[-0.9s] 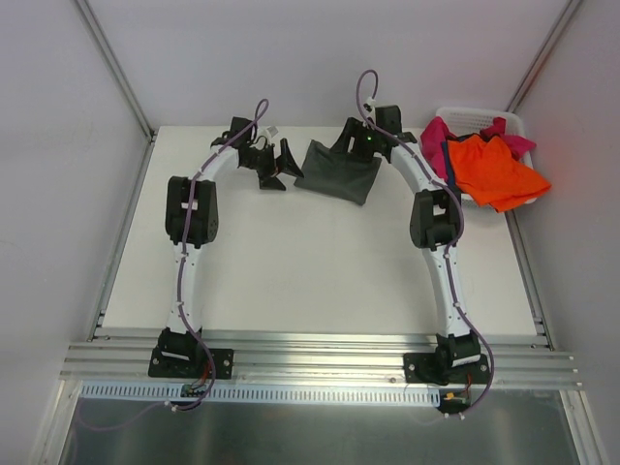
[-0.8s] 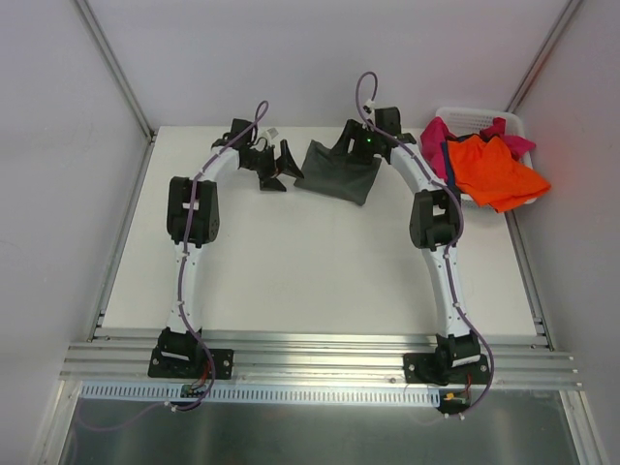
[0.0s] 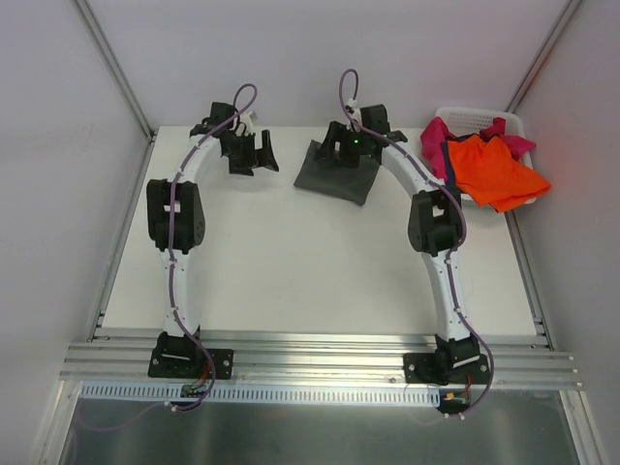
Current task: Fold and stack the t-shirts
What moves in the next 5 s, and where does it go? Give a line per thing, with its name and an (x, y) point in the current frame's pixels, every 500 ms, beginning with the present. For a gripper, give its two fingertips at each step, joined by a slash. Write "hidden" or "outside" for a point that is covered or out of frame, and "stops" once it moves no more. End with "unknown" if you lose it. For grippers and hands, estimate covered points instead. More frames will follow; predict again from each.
dark grey folded t-shirt: (338, 172) (337, 177) (337, 185) (339, 190) (339, 190) (325, 190) (284, 189) (248, 200) (208, 216) (176, 220) (165, 222)
robot's left gripper: (255, 174)/(279, 170) (254, 173)/(278, 168) (259, 176)/(281, 167) (285, 197)/(303, 183) (307, 201)/(319, 188) (310, 201)/(311, 200) (258, 194)/(258, 193) (220, 207)/(221, 206) (178, 222)/(179, 221) (143, 221)/(144, 221) (128, 225)/(129, 225)
robot's right gripper: (314, 160)/(330, 165) (307, 186)/(323, 193) (311, 200)/(327, 208) (312, 203)/(328, 212) (312, 203)/(328, 212) (312, 202)/(329, 211) (352, 151)/(368, 161) (353, 153)/(370, 161) stops

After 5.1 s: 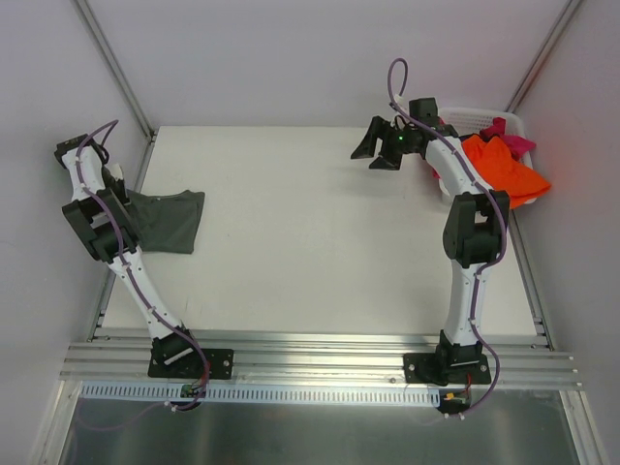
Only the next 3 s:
dark grey folded t-shirt: (163, 222) (162, 222) (156, 224) (152, 226) stops
robot's left gripper: (129, 227)/(130, 226) (126, 228)/(127, 228) (121, 230)/(122, 229) (112, 230)/(113, 230) (103, 222)/(138, 221) (180, 136)/(213, 141) (238, 88)/(270, 92)
robot's right gripper: (352, 158)/(369, 167) (351, 162)/(368, 171) (350, 162)/(367, 171) (349, 162)/(367, 170) (349, 161)/(367, 170) (358, 158)/(380, 161) (412, 114)/(444, 112)

